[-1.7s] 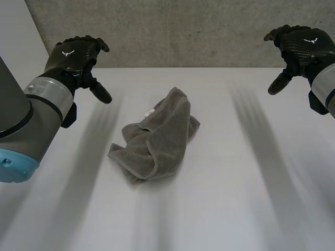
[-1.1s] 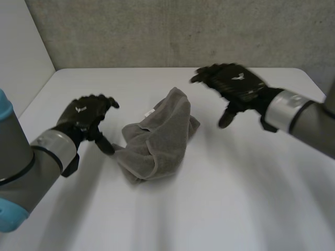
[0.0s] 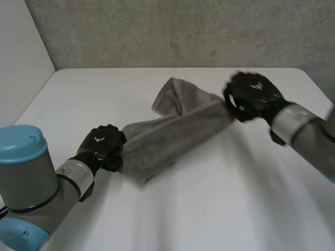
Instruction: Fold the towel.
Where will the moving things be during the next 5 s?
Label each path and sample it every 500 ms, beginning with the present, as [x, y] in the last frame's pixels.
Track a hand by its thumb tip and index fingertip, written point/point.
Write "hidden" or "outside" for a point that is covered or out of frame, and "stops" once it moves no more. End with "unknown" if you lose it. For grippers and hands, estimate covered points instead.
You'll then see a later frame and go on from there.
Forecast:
gray towel: [173, 128] [175, 137] [176, 146] [187, 146] [192, 144] [193, 144] [193, 146] stops
left robot hand: [118, 165]/[123, 150] [123, 168]/[128, 154] [127, 171]/[133, 158] [127, 171]/[134, 158] [119, 166]/[126, 153] [112, 161]/[118, 149] [113, 161]/[118, 150] [113, 162]/[119, 151] [113, 162]/[119, 151] [112, 162]/[118, 151] [113, 164]/[120, 153]
right robot hand: [236, 115]/[229, 106] [217, 129]/[206, 118] [199, 144]/[184, 130] [236, 152]/[220, 136] [259, 156]/[243, 139] [270, 161]/[254, 142] [268, 171]/[254, 150] [256, 172]/[242, 152] [255, 157]/[246, 147] [269, 145]/[262, 137] [275, 142]/[269, 135]

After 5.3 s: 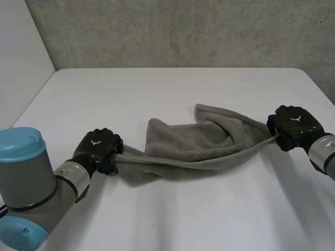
gray towel: [196, 146] [191, 125] [172, 63] [173, 114] [169, 111] [170, 74] [172, 125] [178, 142] [183, 142] stops
left robot hand: [114, 166]/[120, 153] [104, 146]/[109, 135] outside [74, 112]/[79, 104] [85, 82]/[89, 72] outside [88, 106]/[93, 96] [92, 124]/[99, 110] [103, 131]/[115, 108] [106, 146]/[119, 118] [102, 167]/[116, 136]
right robot hand: [278, 141]/[273, 133] [278, 119]/[272, 112] [283, 20]/[278, 13] [287, 80]/[281, 72] [269, 70]/[262, 62] outside [278, 100]/[272, 93] [281, 112]/[273, 105] [269, 119]/[259, 108] [267, 135]/[253, 115] [270, 157]/[253, 127]

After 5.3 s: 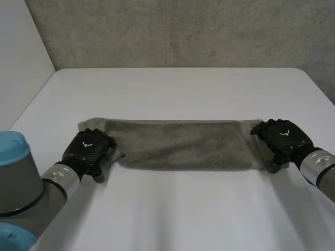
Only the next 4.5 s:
gray towel: [183, 145] [184, 145] [186, 144] [191, 145] [193, 145] [185, 147] [172, 150] [176, 151] [188, 154] [190, 161]
left robot hand: [99, 179]/[114, 146] [98, 171]/[110, 144] [88, 168]/[98, 138] [79, 161]/[88, 129] [78, 152]/[84, 118] [85, 145]/[88, 107] [102, 142]/[108, 101] [138, 156]/[148, 114] [136, 159]/[145, 117] [131, 153]/[139, 110]
right robot hand: [272, 169]/[252, 133] [278, 169]/[265, 144] [288, 164]/[278, 148] [301, 157]/[294, 146] [274, 127]/[265, 115] [214, 113]/[197, 93] [185, 154]/[157, 122] [231, 176]/[215, 151] [235, 171]/[227, 158] [195, 166]/[184, 154]

